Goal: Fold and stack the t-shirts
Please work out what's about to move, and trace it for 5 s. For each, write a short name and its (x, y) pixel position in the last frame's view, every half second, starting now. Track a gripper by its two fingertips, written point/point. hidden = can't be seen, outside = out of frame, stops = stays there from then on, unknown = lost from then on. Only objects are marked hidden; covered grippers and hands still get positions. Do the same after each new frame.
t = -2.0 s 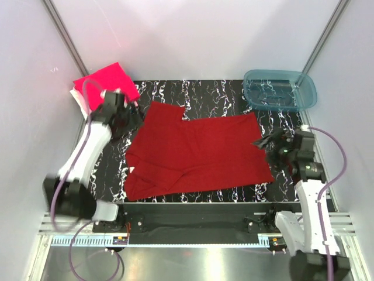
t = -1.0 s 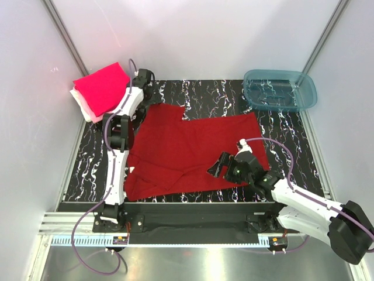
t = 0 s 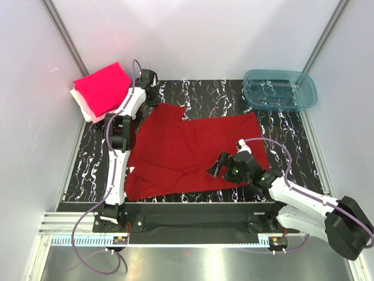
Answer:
dark red t-shirt: (192, 153) (194, 154) (196, 155) (196, 155) (196, 155) (201, 153) (201, 154) (201, 156) (201, 164) stops
left gripper: (158, 104)/(155, 106) (157, 112)/(155, 113) (155, 117)/(152, 118) (152, 119)/(150, 120) (151, 119)/(148, 120) (151, 119)/(148, 119) (150, 120)/(147, 120) (146, 124)/(143, 126) (145, 143)/(142, 144) (145, 158)/(139, 162) (146, 161)/(134, 168)
right gripper: (207, 172)/(224, 179) (228, 128)/(244, 136) (238, 107)/(253, 115) (239, 107)/(254, 113) (239, 111)/(254, 116) (246, 112)/(257, 116) (251, 115)/(255, 117) (254, 115)/(257, 117) (256, 132)/(261, 135) (252, 133)/(267, 141) (253, 127)/(269, 138)

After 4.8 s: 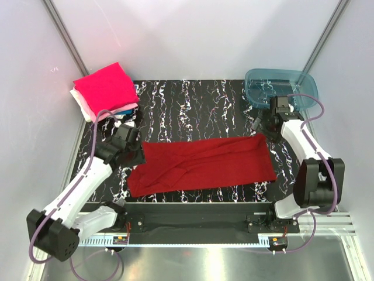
dark red t-shirt: (201, 166) (201, 166) (201, 166) (201, 166) (201, 166) (202, 165) (200, 162) (195, 160) (193, 160) (193, 160) (201, 148)
left gripper: (145, 159)/(134, 167) (148, 165)/(134, 169) (148, 170)/(135, 174) (147, 170)/(135, 176) (145, 170)/(135, 176) (148, 169)/(137, 175) (162, 142)/(153, 146) (177, 103)/(165, 110) (157, 88)/(148, 107) (128, 135)/(125, 152) (119, 152)/(119, 167)
right gripper: (253, 128)/(269, 139) (252, 126)/(267, 135) (258, 131)/(265, 135) (264, 147)/(269, 151) (265, 148)/(277, 158) (251, 149)/(266, 158) (228, 162)/(242, 169) (202, 160)/(218, 161) (186, 139)/(201, 135) (179, 132)/(193, 129) (192, 110)/(205, 113)

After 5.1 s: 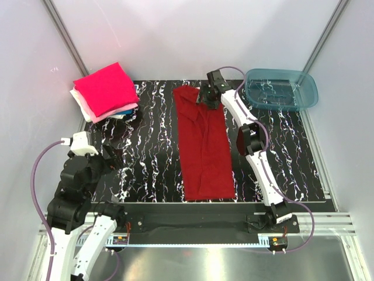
dark red t-shirt: (204, 144) (203, 139) (203, 137) (203, 137) (203, 137) (203, 137) (202, 145) (200, 141) (199, 131) (199, 126) (198, 125)
left gripper: (119, 153)/(119, 168) (119, 151)/(119, 167) (135, 147)/(132, 162) (169, 166)/(170, 179) (184, 178)/(188, 188) (184, 187)/(185, 190) (184, 199)/(185, 201) (178, 187)/(179, 190) (176, 150)/(175, 152) (176, 129)/(174, 132) (175, 127)/(172, 130)
right gripper: (198, 102)/(210, 108) (194, 98)/(208, 104) (204, 100)/(220, 109) (223, 159)/(239, 169) (227, 175)/(241, 186) (232, 182)/(236, 186) (231, 189)/(234, 192) (230, 179)/(232, 182) (226, 144)/(228, 147) (223, 125)/(225, 128) (221, 124)/(224, 126)

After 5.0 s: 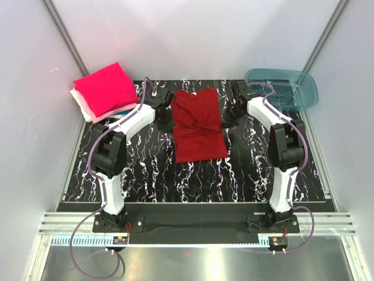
dark red t-shirt: (198, 125) (198, 125) (198, 125) (198, 125) (198, 125) (199, 134) (198, 148) (197, 146) (196, 146) (196, 139) (195, 136)
left gripper: (175, 128)/(173, 130) (176, 118)/(158, 125) (175, 129)/(162, 140) (179, 151)/(176, 161) (182, 158)/(182, 162) (182, 169)/(182, 171) (176, 179)/(176, 182) (174, 164)/(173, 167) (172, 149)/(170, 151) (172, 125)/(170, 127) (176, 117)/(161, 123)
right gripper: (221, 125)/(223, 127) (216, 108)/(233, 117) (223, 129)/(236, 139) (224, 151)/(231, 158) (225, 154)/(227, 156) (226, 162)/(228, 164) (227, 168)/(229, 171) (227, 154)/(229, 156) (225, 139)/(227, 141) (223, 118)/(225, 120) (220, 114)/(233, 121)

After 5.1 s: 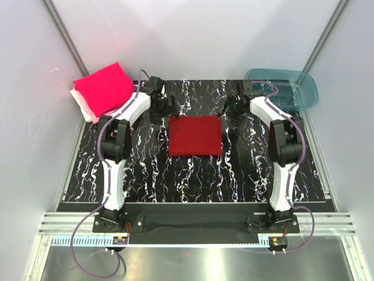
dark red t-shirt: (195, 136) (195, 136) (195, 136) (195, 135) (185, 128) (163, 111) (141, 88) (133, 73) (114, 76) (110, 81) (110, 89)
left gripper: (177, 117)/(159, 123) (172, 121)/(169, 132) (175, 122)/(171, 128) (175, 123)/(173, 125) (168, 112)/(166, 113) (155, 91)/(153, 94) (138, 70)/(136, 73) (122, 56)/(121, 59) (101, 57)/(99, 60) (93, 63)/(91, 66) (89, 77)/(87, 81)
right gripper: (219, 115)/(235, 123) (203, 162)/(220, 167) (201, 168)/(217, 174) stops

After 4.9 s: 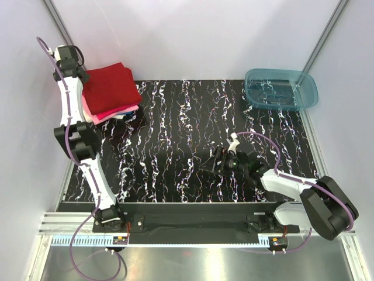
left gripper: (89, 76)/(87, 80) (89, 83)/(85, 88) (89, 80)/(81, 90) (95, 90)/(86, 102) (99, 120)/(107, 134) (119, 146)/(122, 160) (121, 143)/(126, 156) (136, 140)/(138, 153) (136, 138)/(137, 150) stops
right gripper: (200, 168)/(217, 174) (200, 168)/(217, 174) (200, 168)/(217, 174) (200, 168)/(217, 174) (200, 168)/(217, 174) (200, 168)/(217, 174) (199, 168)/(216, 173) (200, 168)/(217, 174) (216, 141)/(231, 150) (248, 146)/(281, 147) (256, 142)/(288, 148)

